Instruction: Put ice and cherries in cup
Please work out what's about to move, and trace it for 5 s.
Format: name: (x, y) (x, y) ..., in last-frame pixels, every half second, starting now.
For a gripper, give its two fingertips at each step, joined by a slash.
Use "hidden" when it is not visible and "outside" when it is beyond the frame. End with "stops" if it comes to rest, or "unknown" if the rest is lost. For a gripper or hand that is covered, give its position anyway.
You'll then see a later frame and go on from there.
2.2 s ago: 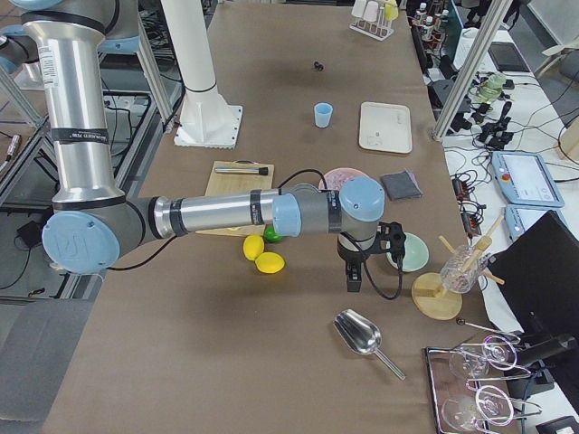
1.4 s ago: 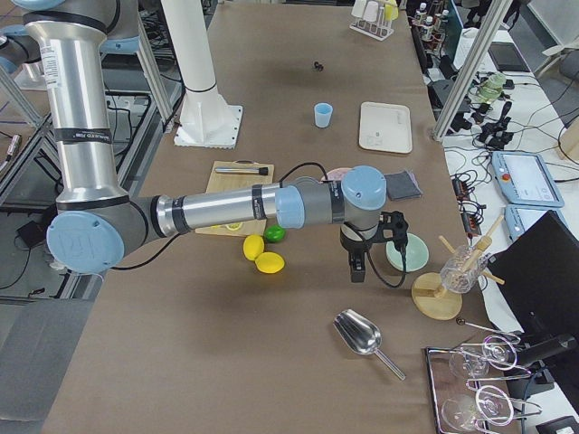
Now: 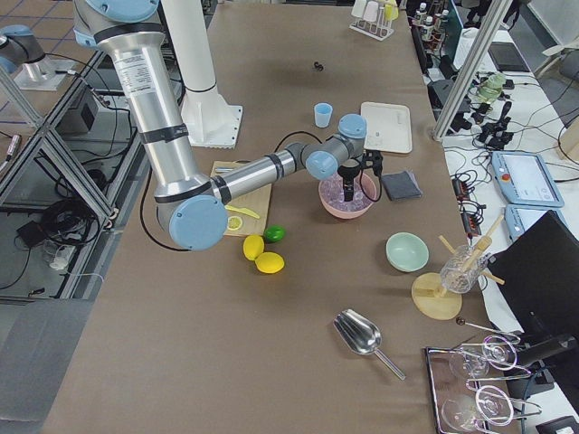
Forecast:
clear ice cube: (345, 204) (345, 204) (345, 203) (349, 193) (340, 152) (333, 116) (332, 116) (331, 116) (330, 116) hidden hidden
robot's right gripper: (345, 181)/(347, 200) (344, 188)/(345, 204) (343, 194)/(343, 204) (348, 183)/(349, 193) (349, 138)/(348, 147) (334, 107)/(332, 114) (325, 100)/(323, 108) (326, 98)/(324, 108) (341, 118)/(341, 135) (357, 167)/(362, 184) (361, 184)/(368, 201)

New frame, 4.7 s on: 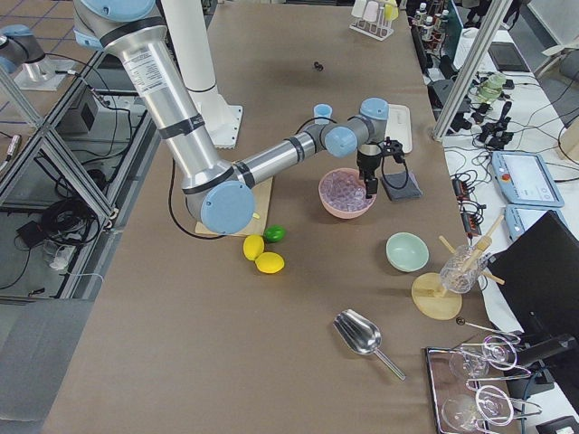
robot's left gripper: outside outside outside outside outside outside outside outside outside (357, 2)/(355, 10) (352, 28)/(352, 35)
robot's right gripper: (362, 180)/(368, 198) (360, 183)/(366, 200) (354, 189)/(359, 201) (355, 195)/(357, 199) (358, 179)/(359, 184) (338, 126)/(338, 130) (321, 102)/(320, 105) (320, 100)/(320, 106) (338, 110)/(339, 125) (371, 161)/(377, 182) (362, 204)/(368, 231)

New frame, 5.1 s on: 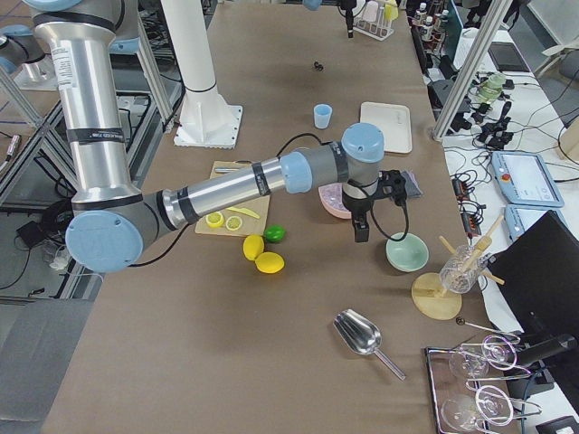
dark cherries: (318, 66) (318, 66) (318, 67) (318, 67) (318, 68) (328, 72) (338, 77) (332, 90) (326, 103) (322, 112) (322, 112)
robot's left gripper: (349, 31)/(349, 38) (330, 51)/(328, 58) (320, 56)/(317, 63) (316, 61)/(313, 68) (315, 66)/(314, 68) (319, 66)/(318, 68) (333, 77)/(333, 78) (321, 96)/(321, 97) (318, 97)/(318, 99) (326, 82)/(327, 88) (356, 30)/(357, 36)
robot's right gripper: (352, 213)/(358, 240) (319, 235)/(323, 264) (313, 240)/(316, 270) (312, 241)/(315, 271) (309, 242)/(312, 273) (307, 244)/(309, 274) (307, 243)/(309, 274) (309, 242)/(311, 273) (308, 243)/(311, 274) (308, 244)/(310, 274) (305, 247)/(307, 278)

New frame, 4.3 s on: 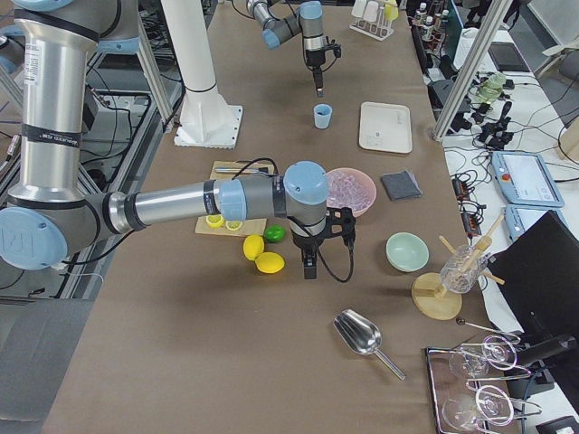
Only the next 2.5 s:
robot's left gripper: (319, 91)/(320, 97) (349, 47)/(351, 54) (354, 2)/(354, 7) outside outside outside
robot's right gripper: (308, 243)/(311, 274) (307, 245)/(309, 276) (306, 252)/(307, 283) (305, 254)/(306, 285) (305, 257)/(304, 289) (305, 259)/(305, 291)

